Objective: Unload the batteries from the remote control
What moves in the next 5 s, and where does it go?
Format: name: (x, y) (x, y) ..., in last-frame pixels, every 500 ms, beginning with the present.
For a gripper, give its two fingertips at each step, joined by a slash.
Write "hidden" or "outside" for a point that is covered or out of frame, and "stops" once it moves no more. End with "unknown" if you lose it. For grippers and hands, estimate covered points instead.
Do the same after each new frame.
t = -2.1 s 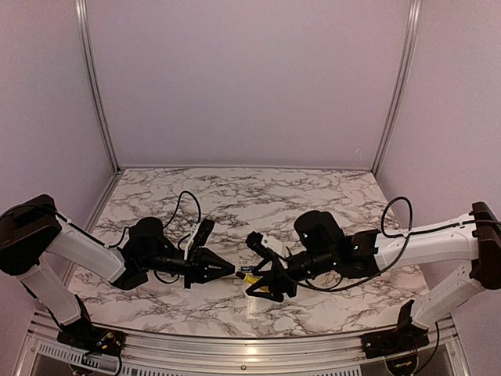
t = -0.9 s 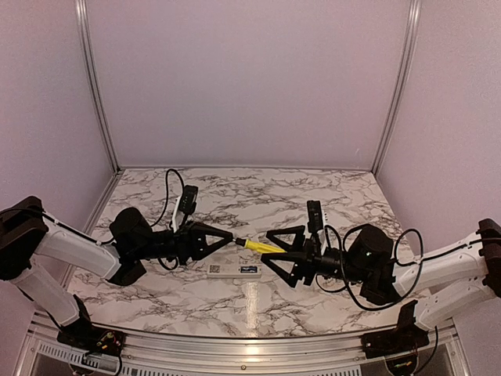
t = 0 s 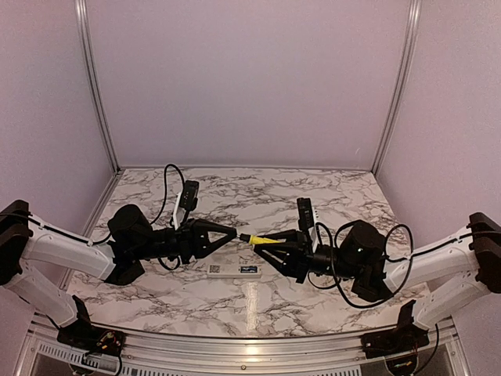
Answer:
yellow-handled screwdriver: (256, 240) (256, 239) (255, 238) (254, 237) (254, 238) (253, 240) (254, 240) (261, 241) (272, 239) (288, 240) (293, 241)
robot's left gripper: (236, 233)/(235, 233) (235, 232)/(235, 232) (234, 230)/(234, 231) (233, 230)/(233, 230) (233, 230)/(233, 230) (233, 230)/(233, 231) (232, 226)/(232, 234) (207, 218)/(223, 234) (192, 240)/(214, 258) (206, 251)/(220, 275) (220, 254)/(228, 277)
robot's right gripper: (255, 248)/(256, 242) (254, 247)/(255, 240) (254, 246)/(255, 238) (255, 245)/(256, 236) (251, 242)/(252, 234) (250, 241)/(250, 236) (248, 244)/(249, 240) (258, 241)/(260, 238) (265, 238)/(267, 236) (283, 239)/(286, 237) (286, 240)/(289, 238)

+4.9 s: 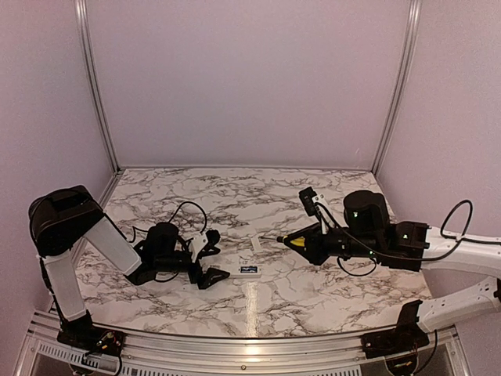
yellow-handled screwdriver: (292, 241) (296, 242) (297, 241) (297, 242) (297, 243) (300, 246) (300, 246) (298, 248) (299, 252) (294, 266) (288, 268)
white remote control: (234, 271) (234, 271) (234, 272) (234, 272) (234, 271) (233, 262) (229, 248) (238, 254) (242, 270) (241, 277) (239, 277)
blue battery: (249, 271) (249, 270) (249, 269) (249, 269) (248, 268) (247, 258) (241, 240) (251, 249) (256, 268) (255, 275) (254, 275)
dark battery: (249, 268) (248, 267) (248, 266) (248, 266) (248, 265) (246, 255) (240, 238) (250, 246) (256, 265) (254, 272) (253, 272)
robot's left gripper: (218, 251)/(228, 275) (223, 264)/(228, 281) (223, 269)/(229, 287) (225, 264)/(231, 279) (228, 268)/(231, 278) (225, 260)/(231, 271) (217, 243)/(225, 253) (230, 252)/(236, 264) (235, 267)/(238, 279) (233, 274)/(236, 287) (232, 272)/(235, 285)
robot's right gripper: (285, 240)/(289, 238) (289, 240)/(292, 238) (291, 241)/(294, 239) (291, 241)/(294, 239) (290, 242)/(293, 240) (293, 247)/(296, 245) (293, 245)/(296, 243) (291, 248)/(294, 246) (291, 252)/(295, 251) (287, 267)/(290, 267) (280, 269)/(283, 269)

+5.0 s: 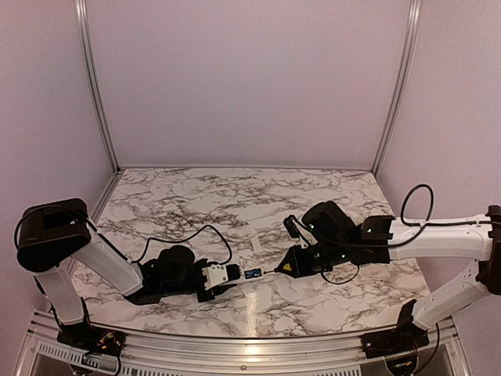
yellow-handled screwdriver: (287, 268) (281, 265) (280, 262) (280, 264) (279, 265) (278, 265) (276, 265) (272, 263) (271, 263) (274, 264) (276, 265)
robot's right gripper: (279, 269)/(283, 269) (274, 266)/(278, 266) (273, 263)/(277, 263) (274, 264)/(278, 264) (274, 266)/(278, 265) (272, 268)/(276, 267) (269, 267)/(273, 266) stops

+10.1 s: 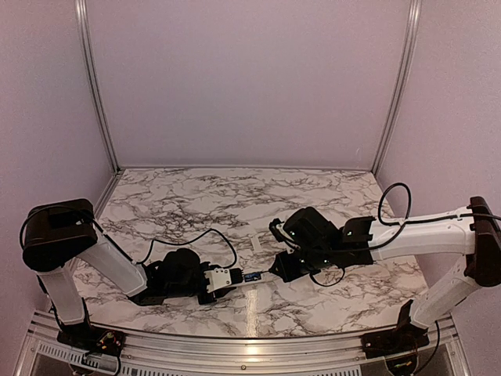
blue battery: (252, 278) (252, 278) (252, 278) (252, 278) (252, 278) (252, 278) (252, 278) (252, 278) (253, 278) (279, 297) (281, 298)

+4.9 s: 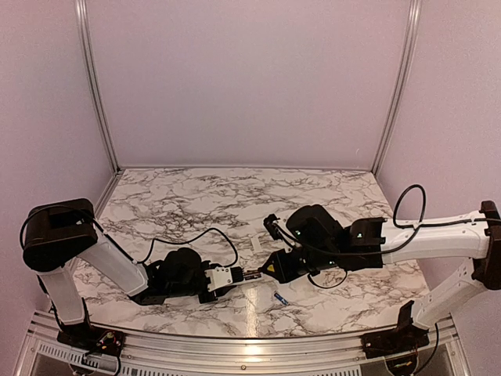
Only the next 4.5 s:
yellow-handled screwdriver: (272, 268) (275, 257) (276, 251) (274, 255) (282, 268) (280, 273) stops
white remote control: (239, 278) (240, 280) (242, 282) (245, 286) (244, 290) stops
dark battery: (252, 274) (253, 276) (256, 278) (260, 281) (258, 286) stops
robot's left gripper: (232, 273)/(234, 286) (232, 274)/(235, 287) (236, 274)/(239, 287) (237, 279)/(239, 292) (235, 282)/(237, 296) stops
robot's right gripper: (263, 270)/(267, 268) (270, 261)/(274, 258) (268, 247)/(271, 243) (271, 260)/(273, 255) (277, 274)/(279, 269) (275, 279)/(276, 274) stops

